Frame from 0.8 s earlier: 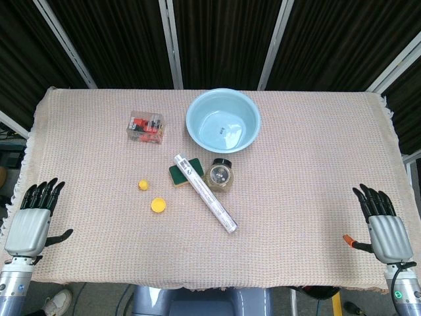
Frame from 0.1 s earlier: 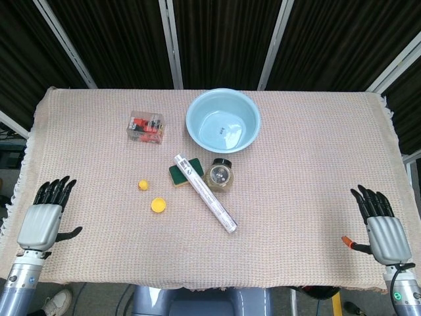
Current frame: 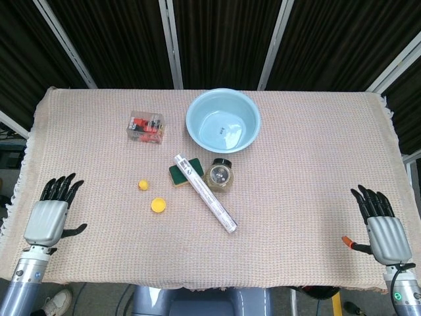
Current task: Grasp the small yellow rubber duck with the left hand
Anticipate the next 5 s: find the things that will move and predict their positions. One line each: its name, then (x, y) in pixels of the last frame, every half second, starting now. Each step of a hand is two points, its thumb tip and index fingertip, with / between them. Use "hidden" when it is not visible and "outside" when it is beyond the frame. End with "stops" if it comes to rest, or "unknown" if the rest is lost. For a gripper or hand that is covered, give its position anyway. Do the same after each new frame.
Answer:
small yellow rubber duck: (143, 185) (143, 185) (143, 185) (143, 185) (144, 185) (147, 184) (151, 189) (155, 201) (158, 205) stops
left robot hand: (86, 225)/(83, 181) (113, 209)/(111, 176) (138, 196)/(136, 173) (145, 192)/(143, 175) (145, 191)/(144, 177) (147, 190)/(146, 178) (151, 196)/(151, 184) (154, 207)/(155, 196) (156, 209)/(159, 193) (123, 217)/(123, 191) (91, 226)/(87, 188)

